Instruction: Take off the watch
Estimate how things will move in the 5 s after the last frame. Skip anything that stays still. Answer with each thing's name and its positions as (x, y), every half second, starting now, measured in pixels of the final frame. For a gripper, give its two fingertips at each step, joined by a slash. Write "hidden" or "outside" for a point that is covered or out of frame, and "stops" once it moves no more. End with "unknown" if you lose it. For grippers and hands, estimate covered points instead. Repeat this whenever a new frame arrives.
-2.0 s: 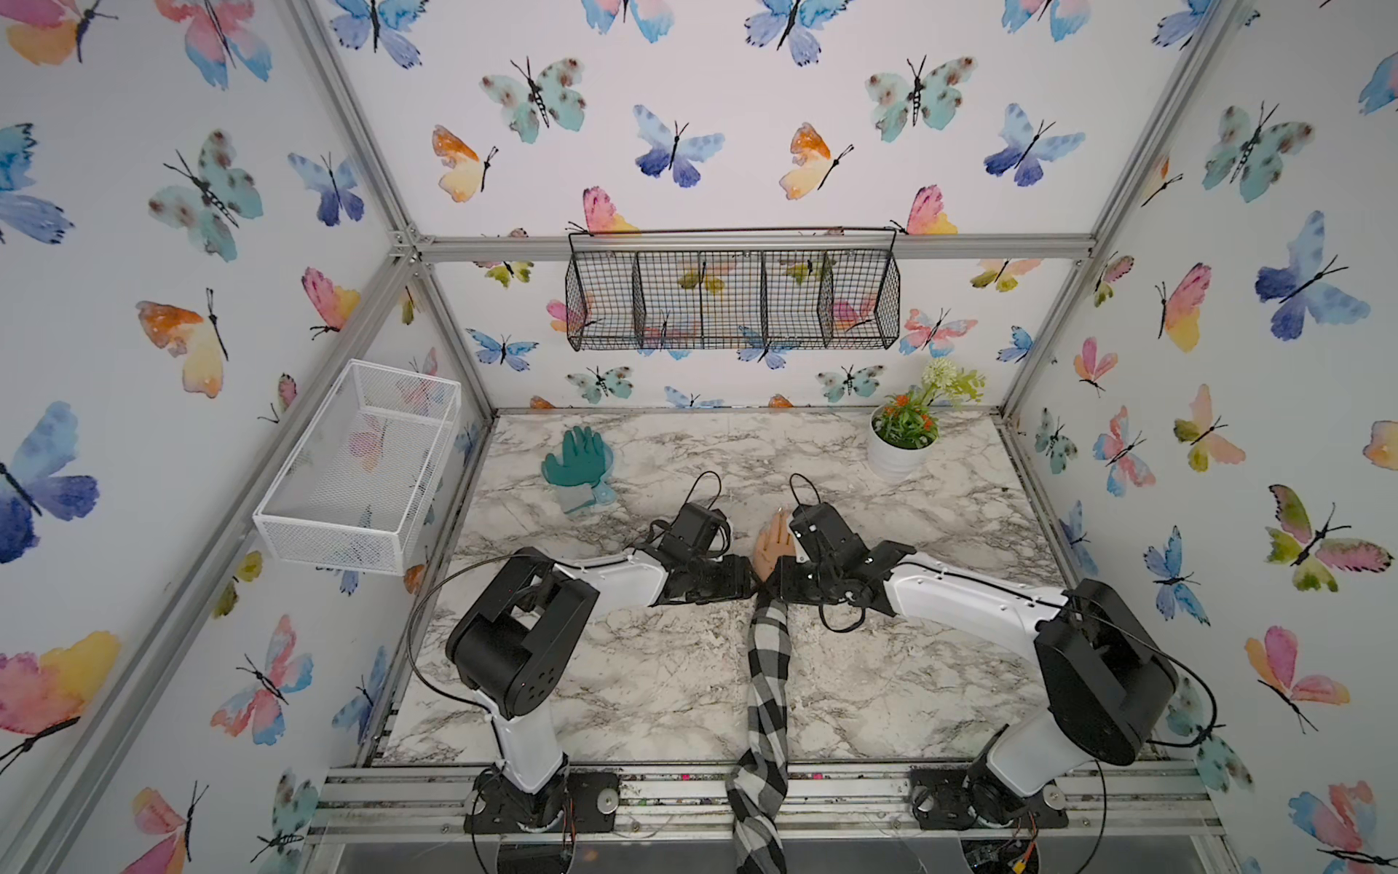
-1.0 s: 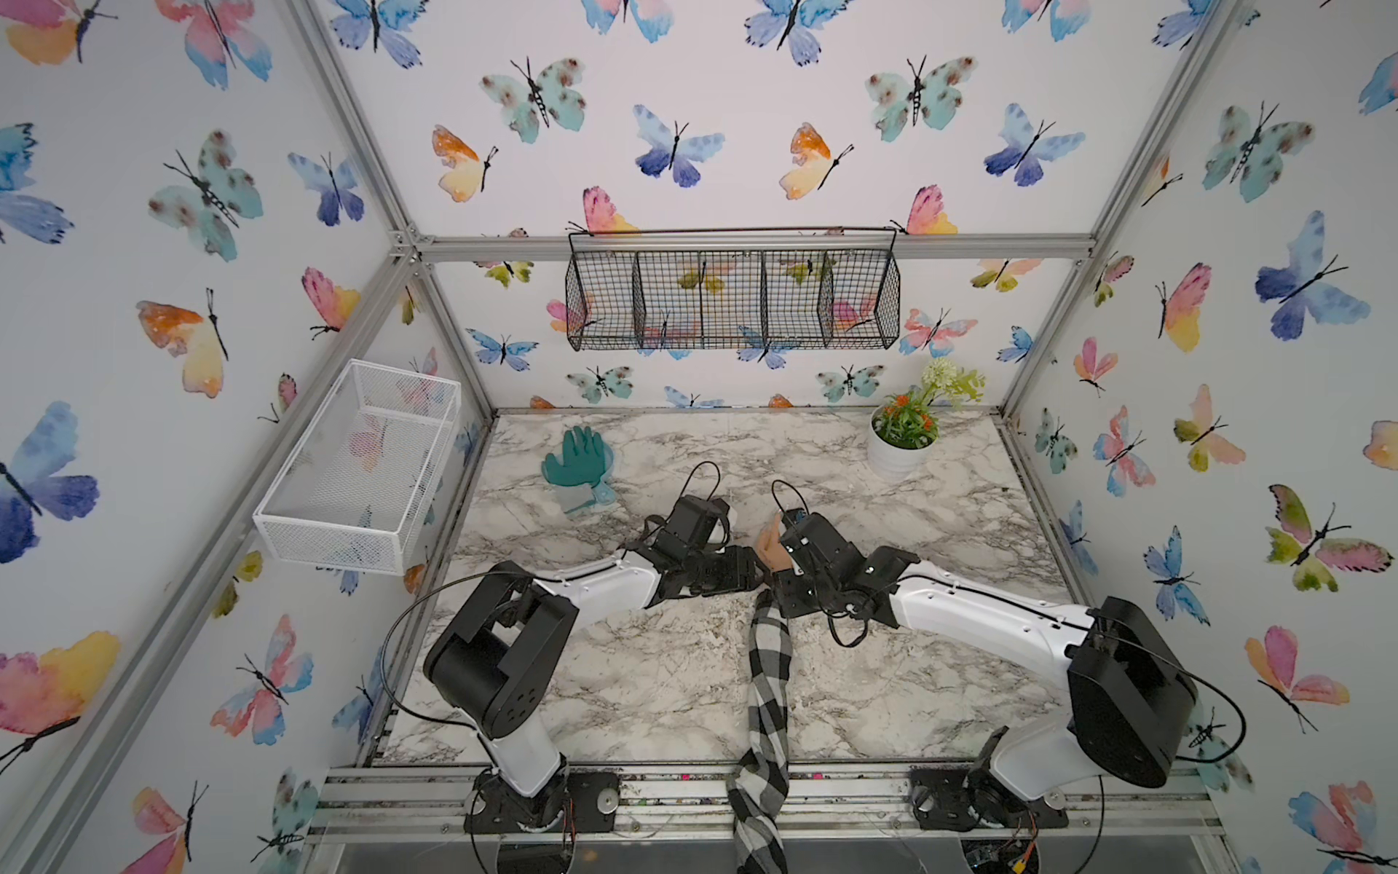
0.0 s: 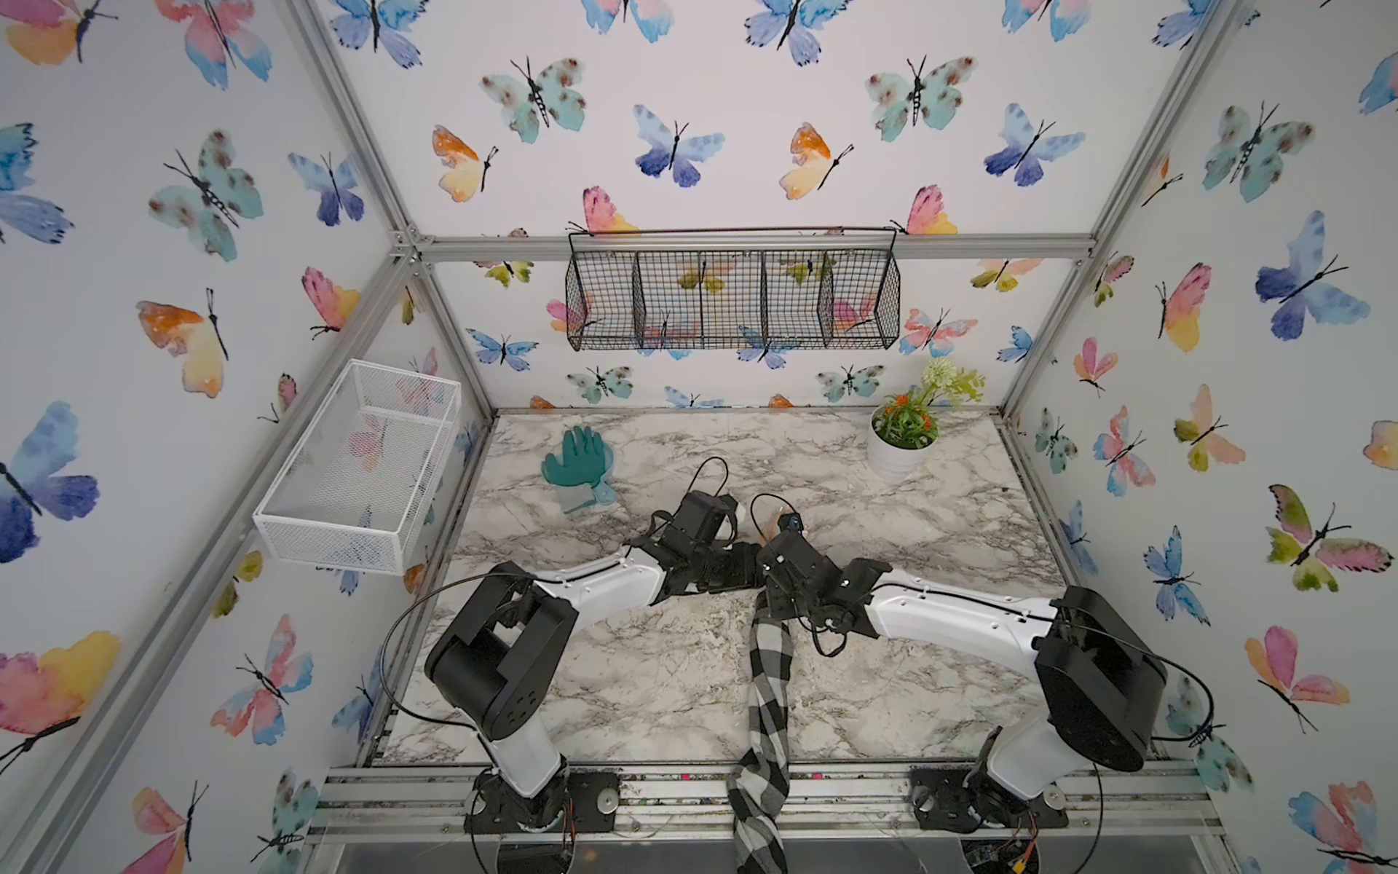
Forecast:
robot's left gripper: (749, 576)/(778, 571) (744, 581)/(773, 576) (742, 592)/(771, 588) (749, 591)/(775, 589) (747, 591)/(774, 588) (731, 588)/(769, 585) (735, 588)/(773, 590) (738, 588)/(774, 593) (738, 587)/(773, 594) (731, 583)/(766, 592) (706, 575)/(742, 582)

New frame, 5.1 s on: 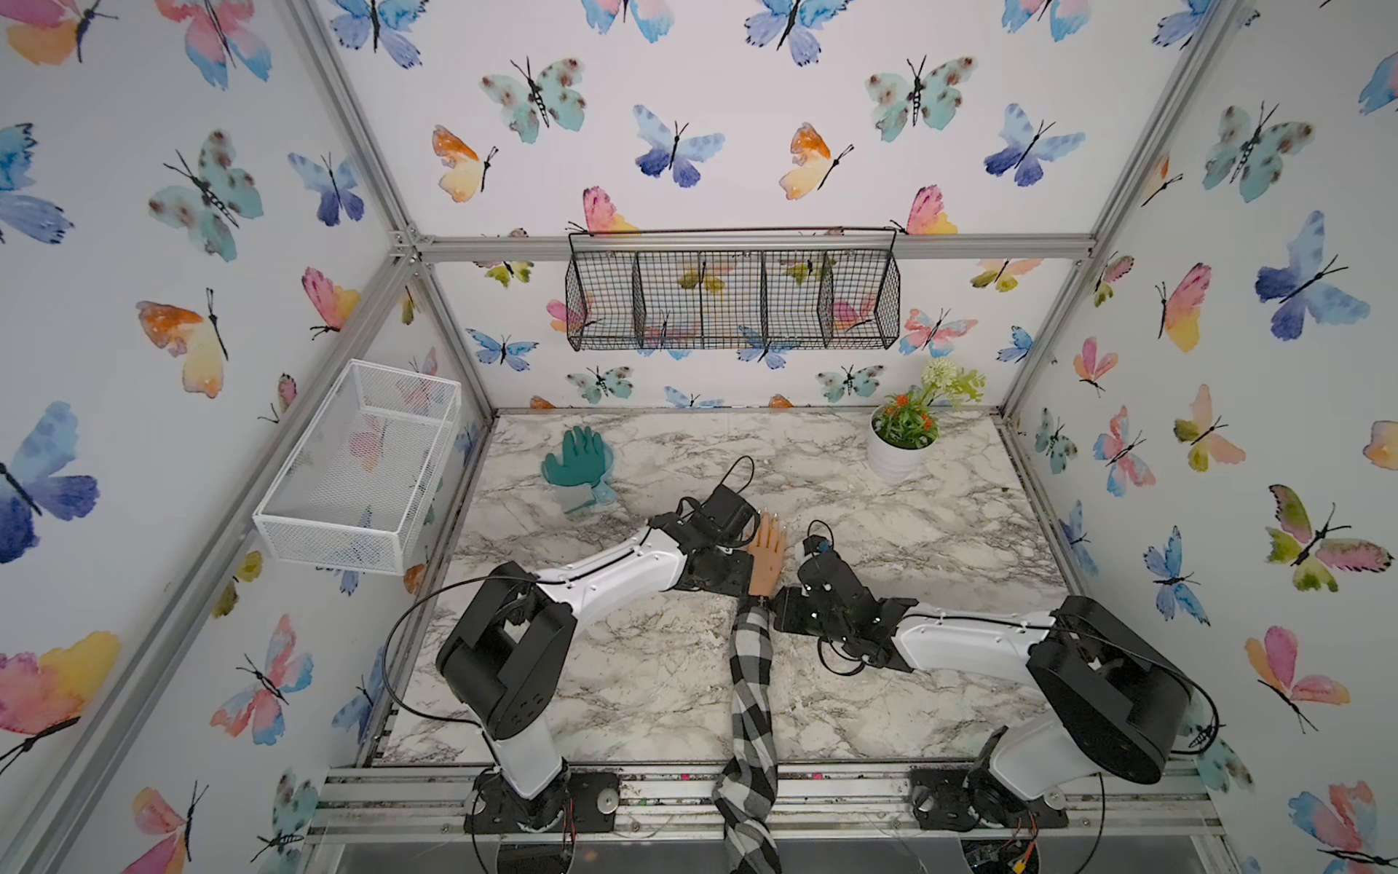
robot's left gripper: (711, 576)/(747, 582) (741, 585)/(777, 595) (734, 590)/(767, 599) (721, 581)/(754, 588) (692, 586)/(725, 591) (707, 589)/(740, 591) stops
robot's right gripper: (771, 603)/(771, 603) (771, 603)/(772, 603) (771, 603)/(771, 603) (770, 602)/(771, 602) (769, 603)/(773, 604) (756, 579)/(783, 584) (770, 598)/(787, 607) (756, 602)/(770, 609) (750, 598)/(762, 605) (742, 587)/(752, 593) (743, 569)/(754, 574)

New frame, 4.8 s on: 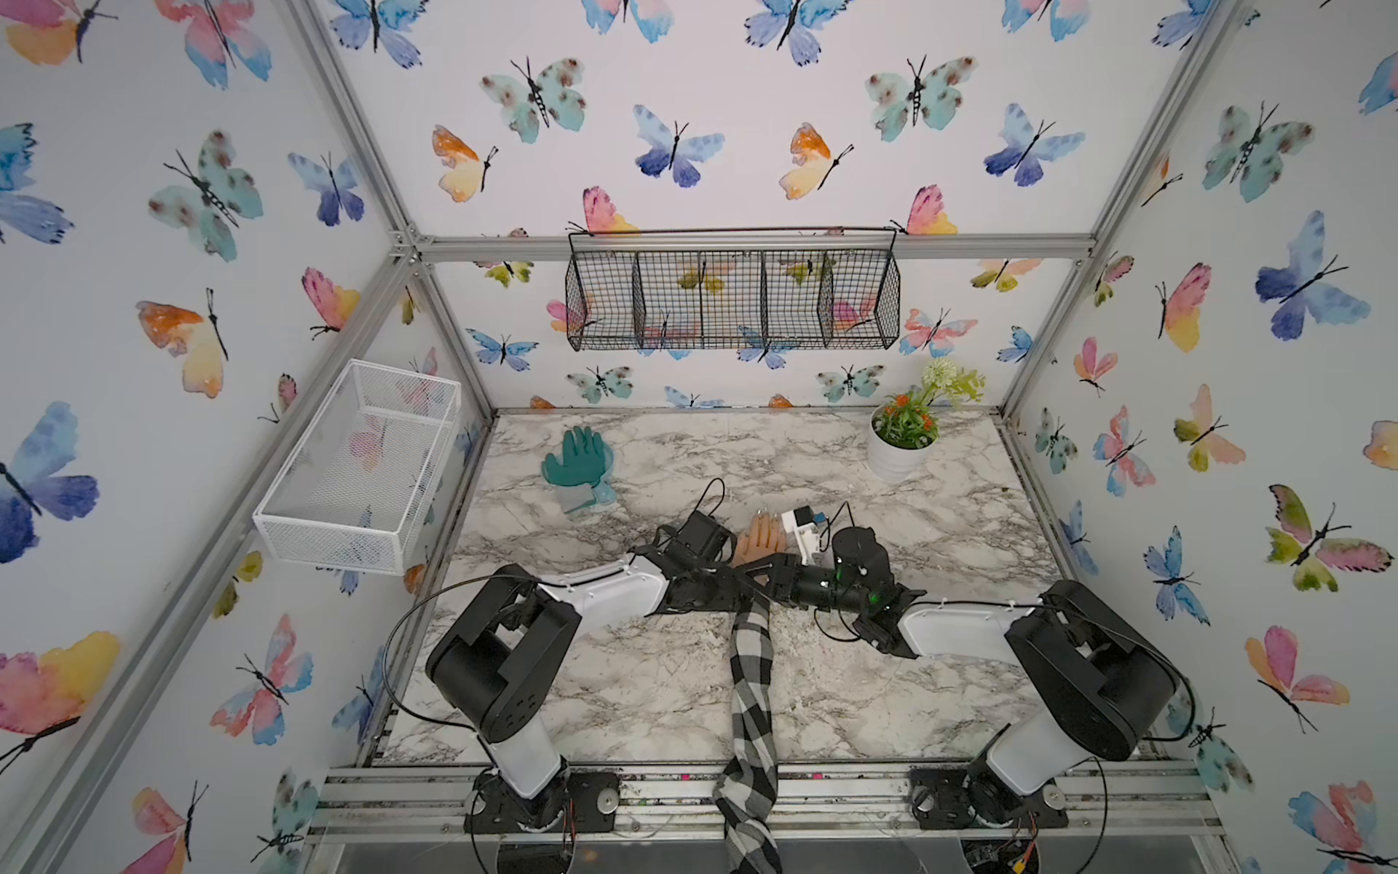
robot's left gripper: (709, 596)/(740, 596) (708, 597)/(740, 597) (708, 599)/(740, 599) (709, 600)/(740, 600) (709, 600)/(740, 600) (706, 597)/(737, 596) (704, 580)/(734, 576) (736, 573)/(767, 571) (729, 589)/(761, 589) (721, 592)/(752, 592) (702, 612)/(733, 612)
robot's right gripper: (733, 571)/(742, 576) (765, 581)/(785, 579) (762, 613)/(783, 604) (758, 605)/(778, 595) (764, 598)/(770, 595) (764, 596)/(765, 596) (762, 597)/(762, 597) (762, 601)/(763, 601) (760, 602)/(761, 602) (762, 601)/(762, 600) (783, 593)/(784, 593)

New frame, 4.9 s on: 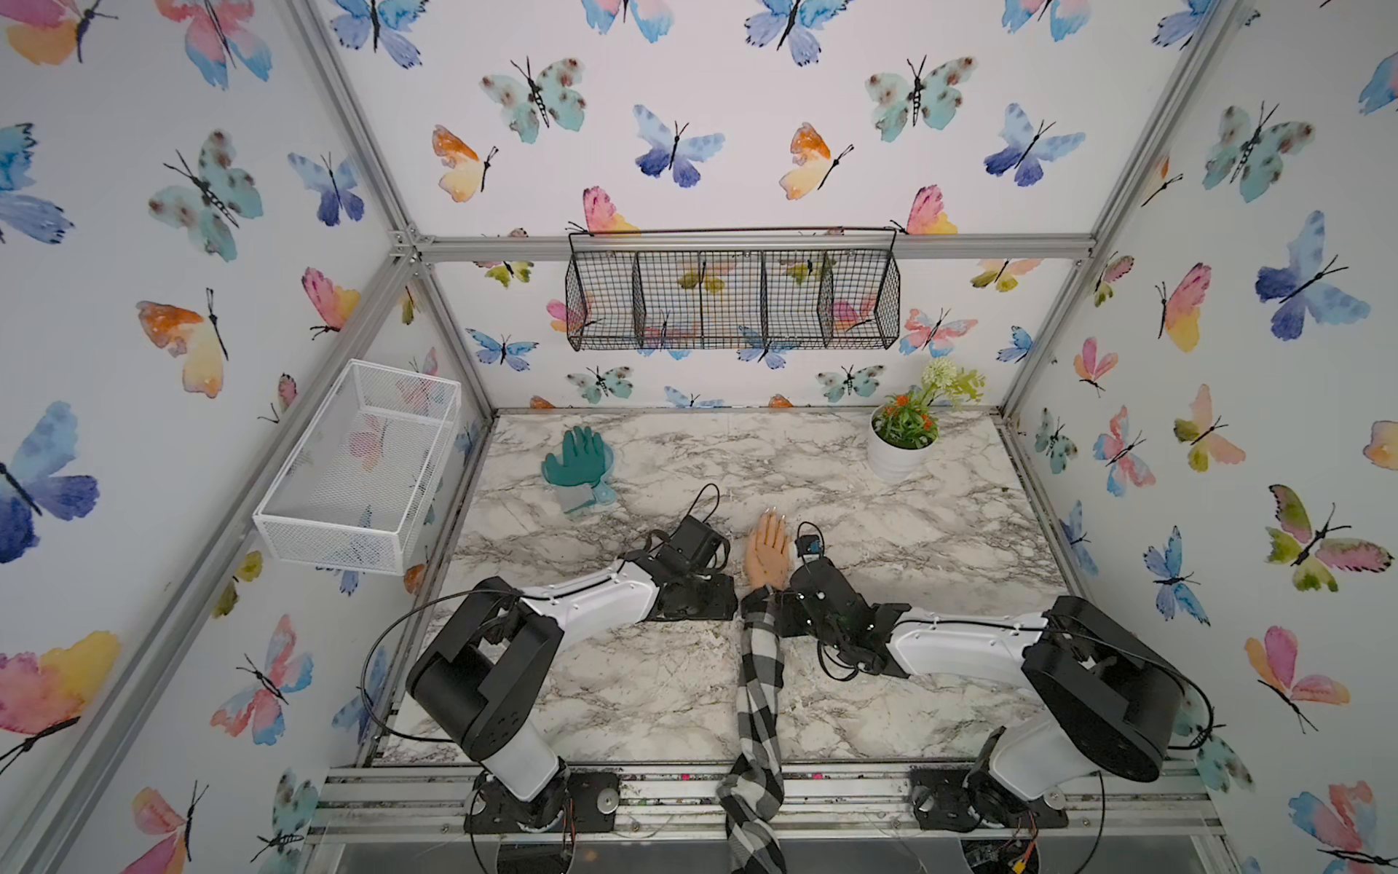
robot's left gripper: (707, 605)/(737, 605) (702, 608)/(733, 608) (723, 574)/(755, 573) (734, 580)/(765, 580) (720, 595)/(748, 596) (716, 601)/(744, 602) (719, 594)/(748, 595) (726, 582)/(755, 581) (744, 562)/(773, 561) (744, 581)/(773, 582) (715, 607)/(744, 608)

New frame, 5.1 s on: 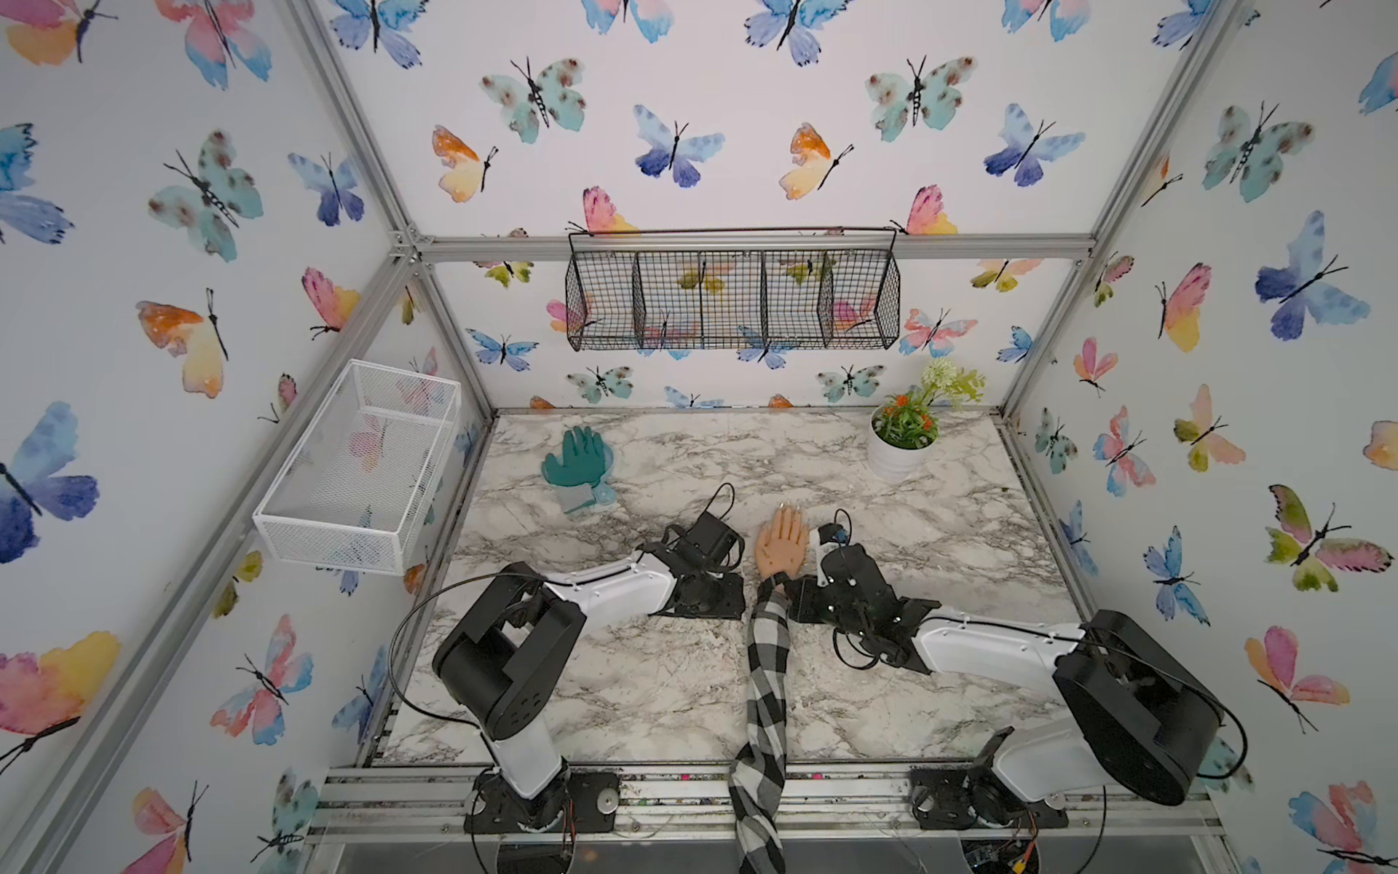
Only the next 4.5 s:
black wristwatch: (775, 583) (767, 590) (771, 592) (798, 574) (873, 556) (899, 575) stops
robot's left gripper: (716, 606)/(744, 607) (726, 584)/(755, 585) (733, 569)/(762, 569) (730, 571)/(759, 571) (723, 564)/(752, 563) (677, 537)/(716, 529) (567, 507)/(622, 489) (520, 557)/(577, 543) (524, 547)/(581, 537) unknown
robot's right gripper: (786, 584)/(787, 584) (777, 579)/(777, 579) (779, 569)/(779, 569) (813, 528)/(814, 528) (888, 518)/(889, 518) (900, 543)/(943, 564) (956, 485)/(1007, 519) (932, 517)/(989, 531) (915, 537)/(970, 544) unknown

